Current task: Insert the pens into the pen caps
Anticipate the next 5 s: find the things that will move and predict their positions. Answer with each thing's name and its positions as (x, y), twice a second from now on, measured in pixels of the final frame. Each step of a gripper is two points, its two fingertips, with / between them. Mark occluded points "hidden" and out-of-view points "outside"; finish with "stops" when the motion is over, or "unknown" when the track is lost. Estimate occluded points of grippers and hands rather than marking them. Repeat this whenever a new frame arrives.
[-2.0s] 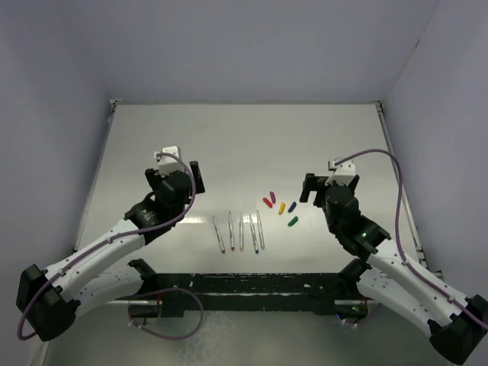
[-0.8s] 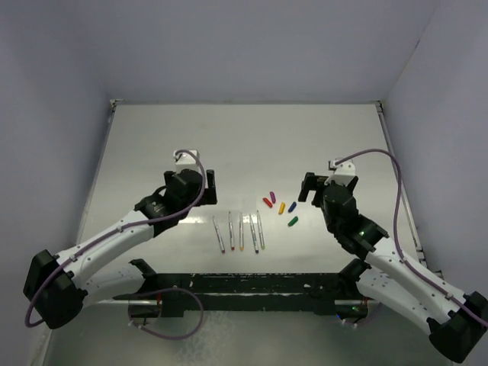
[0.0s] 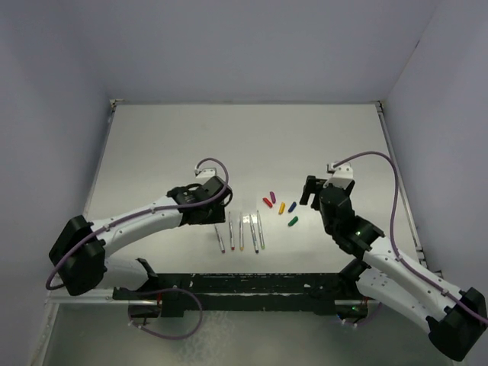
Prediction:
white pen with purple end: (219, 234) (219, 234) (219, 234) (219, 234) (216, 236) (209, 237) (211, 237) (213, 231) (215, 225) (225, 216) (236, 213)
robot's left gripper: (205, 218)/(221, 217) (210, 228)/(227, 227) (210, 235)/(224, 235) (212, 237)/(225, 236) (210, 243)/(217, 243) (206, 245)/(215, 245) (208, 242)/(215, 241) (213, 243)/(213, 243) (214, 236)/(214, 236) (233, 214)/(233, 214) (237, 218)/(237, 218)
robot's right gripper: (305, 186)/(330, 188) (308, 187)/(331, 190) (306, 189)/(330, 193) (304, 190)/(329, 193) (304, 191)/(329, 193) (303, 193)/(328, 195) (302, 191)/(327, 194) (304, 192)/(329, 195) (299, 187)/(323, 188) (289, 182)/(291, 181) (273, 188)/(281, 186)

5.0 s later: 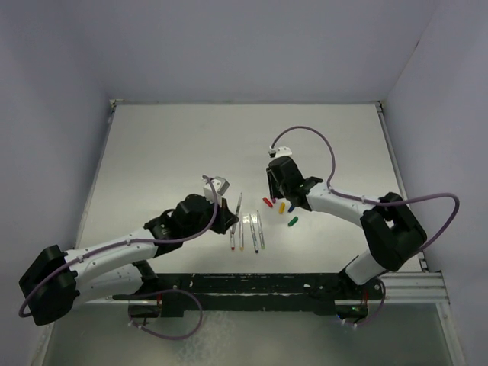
white pen with purple end: (237, 213) (237, 214) (237, 216) (238, 216) (243, 214) (256, 206) (264, 201) (263, 198) stops
purple pen cap: (273, 197) hidden hidden hidden (272, 174) (271, 168) (267, 168) (266, 168) (266, 168) (265, 170) (264, 174)
robot's left gripper: (237, 218)/(237, 218) (237, 222)/(237, 222) (237, 222)/(237, 222) (237, 222)/(237, 222) (238, 223)/(238, 223) (261, 210)/(261, 210) (265, 206)/(265, 206) (264, 202)/(264, 202) stops
robot's right gripper: (273, 188)/(281, 186) (268, 190)/(276, 188) (269, 195)/(278, 193) (272, 195)/(275, 194) (274, 190)/(274, 190) (272, 167)/(272, 167) (268, 163)/(268, 163) (266, 164)/(266, 164) (266, 165)/(266, 165) (266, 166)/(266, 166) (264, 171)/(264, 171)

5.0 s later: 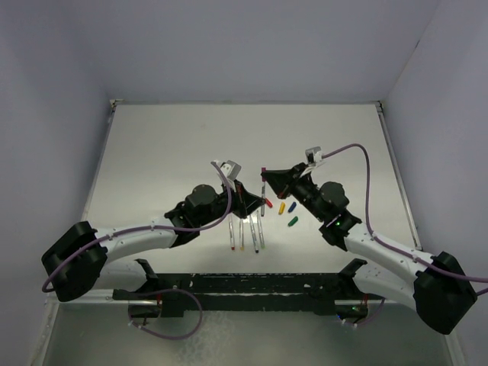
white pen with purple end: (263, 195) (262, 195) (259, 196) (253, 198) (247, 195) (240, 189) (218, 186) (206, 182) (208, 179) (208, 179) hidden
purple pen cap: (264, 174) (262, 175) (260, 178) (255, 181) (247, 178) (238, 172) (218, 169) hidden hidden hidden (207, 165)
robot's left gripper: (264, 200)/(264, 200) (263, 197)/(263, 197) (259, 199)/(259, 199) (254, 200)/(254, 200) (249, 198)/(249, 198) (241, 193)/(241, 193) (217, 188)/(217, 188) (207, 184)/(208, 184) (206, 182)/(212, 181) (199, 182)/(208, 181) (214, 218)/(225, 218)
robot's right gripper: (264, 171)/(264, 171) (262, 173)/(262, 173) (260, 178)/(260, 178) (253, 182)/(253, 182) (248, 180)/(248, 180) (239, 179)/(255, 172) (263, 168)/(288, 161) (274, 173)/(299, 169) (275, 176)/(300, 172) (278, 175)/(302, 172) (282, 177)/(306, 176)

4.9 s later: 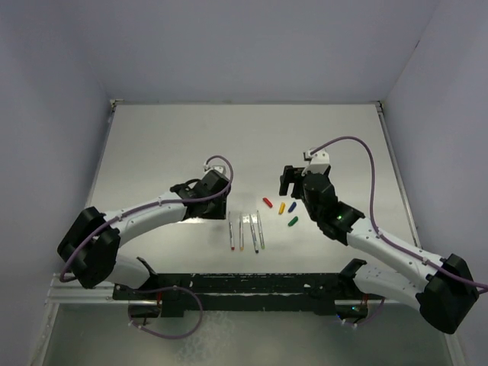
white pen with red end: (231, 231) (230, 231) (230, 231) (228, 231) (226, 231) (227, 230) (224, 225) (226, 223) (228, 222) (229, 221) (237, 216)
red pen cap: (268, 202) (268, 202) (268, 202) (268, 202) (268, 202) (268, 202) (268, 202) (268, 202) (268, 202) (268, 203) (266, 187)
robot's left gripper: (214, 214)/(224, 215) (220, 226)/(232, 227) (224, 229)/(234, 230) (223, 233)/(230, 234) (224, 236)/(226, 236) (227, 234)/(227, 234) (222, 229)/(222, 229) (226, 226)/(226, 226) (229, 225)/(229, 225) (230, 224)/(230, 224) (233, 221)/(233, 221)
robot's right gripper: (282, 176)/(306, 175) (283, 181)/(307, 179) (283, 180)/(307, 179) (282, 181)/(305, 180) (281, 181)/(304, 180) (280, 184)/(301, 182) (266, 187)/(279, 183) (263, 197)/(273, 193) (264, 200)/(272, 197) (266, 199)/(269, 198) (269, 198)/(269, 198)

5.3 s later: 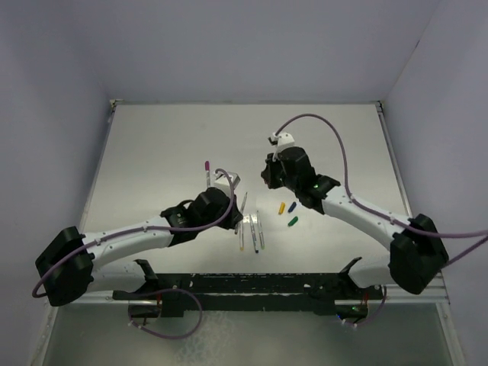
white pen with red end: (241, 213) (258, 201) (261, 196) (260, 195) (260, 194) (259, 193) (258, 192) (254, 191) (249, 190) (242, 189) (233, 185)
red pen cap: (265, 178) (264, 166) (263, 162) (263, 162) (263, 163) (261, 166) (260, 170) (256, 171) (251, 172) (243, 171) (233, 166)
robot's left gripper: (242, 216)/(242, 216) (261, 203)/(261, 203) (262, 200)/(262, 200) (261, 198)/(261, 198) (261, 198)/(261, 198) (260, 197)/(260, 197) (259, 195)/(259, 195) (256, 192)/(256, 192) (250, 191)/(250, 191) (243, 190)/(243, 190) (232, 186)/(232, 186)
robot's right gripper: (264, 174)/(264, 174) (263, 163)/(263, 163) (264, 156)/(264, 156) (264, 157)/(264, 157) (263, 159)/(263, 159) (262, 160)/(262, 160) (260, 165)/(260, 164) (256, 169)/(256, 169) (250, 171)/(250, 171) (242, 172)/(242, 171) (231, 179)/(240, 174)

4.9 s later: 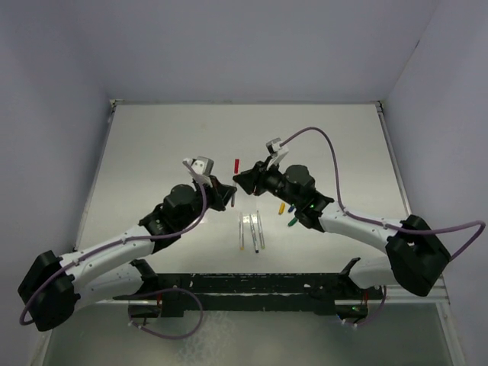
white pen with red end: (234, 185) (228, 186) (225, 183) (222, 178) (219, 179) (218, 181) (218, 181) hidden (218, 181) stops
red pen cap: (236, 166) (228, 167) (226, 165) (223, 161) hidden hidden hidden (218, 167) stops
robot's left gripper: (235, 187)/(235, 187) (229, 193)/(229, 193) (226, 176)/(226, 176) (223, 180)/(223, 180) (219, 181)/(220, 181) (216, 181)/(221, 181) (219, 172)/(226, 172) (229, 217)/(238, 219) (233, 231)/(242, 234) (237, 232)/(244, 234) (237, 235)/(237, 235)
robot's right gripper: (234, 176)/(240, 173) (247, 164)/(261, 157) (266, 172)/(282, 167) (268, 175)/(284, 171) (267, 176)/(283, 172) (267, 176)/(282, 172) (269, 174)/(291, 170) (284, 178)/(303, 178) (285, 179)/(302, 180) (284, 181)/(301, 181) (283, 187)/(296, 188)

